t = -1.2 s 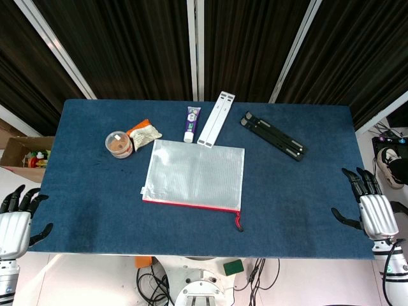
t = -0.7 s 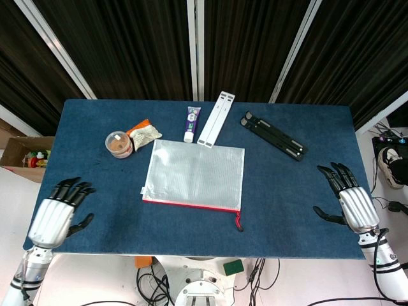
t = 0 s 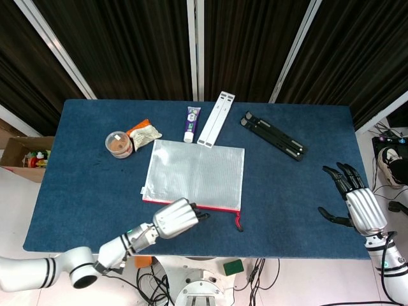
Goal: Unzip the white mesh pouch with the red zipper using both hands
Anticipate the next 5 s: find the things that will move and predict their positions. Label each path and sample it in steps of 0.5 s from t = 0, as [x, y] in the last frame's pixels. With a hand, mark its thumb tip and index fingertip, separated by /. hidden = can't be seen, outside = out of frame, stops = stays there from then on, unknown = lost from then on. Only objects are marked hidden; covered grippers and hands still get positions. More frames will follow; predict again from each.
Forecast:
left robot hand: [209, 215]/[203, 215] [236, 220]/[228, 222] [249, 221]/[243, 225] [249, 220]/[242, 224] [244, 220]/[239, 224] [237, 219]/[233, 223] [231, 211]/[226, 216] [227, 200]/[222, 205] [223, 193]/[219, 199] [222, 190]/[217, 196] [219, 188]/[214, 194]
right robot hand: [318, 208]/[323, 167] [319, 206]/[323, 166] [320, 206]/[324, 166] [321, 207]/[326, 166] [319, 206]/[324, 166] [311, 205]/[312, 167] [276, 204]/[266, 178] [241, 206]/[228, 188] [224, 201]/[214, 186] [220, 201]/[206, 183] [217, 197]/[206, 182]

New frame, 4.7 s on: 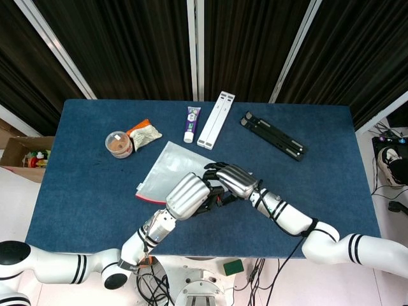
white mesh pouch with red zipper: [191, 175] [191, 175] [193, 171] [196, 167] [202, 164] [210, 162] [208, 165] [204, 171] [208, 182] [211, 188] [213, 191]
left robot hand: [222, 190]/[217, 196] [217, 187]/[212, 193] [202, 183]/[199, 188] [200, 182]/[197, 187] [195, 183]/[192, 187] [180, 183]/[178, 187] [153, 181]/[151, 185] [142, 186]/[145, 176] [122, 185]/[123, 158] [98, 192]/[96, 160] [74, 201]/[68, 168]
right robot hand: [221, 201]/[204, 181] [215, 194]/[207, 183] [213, 183]/[210, 178] [214, 181]/[212, 176] [217, 176]/[216, 171] [227, 172]/[226, 168] [236, 172]/[235, 167] [231, 183]/[230, 179] [236, 211]/[224, 192] [273, 210]/[268, 182] [318, 201]/[324, 166]

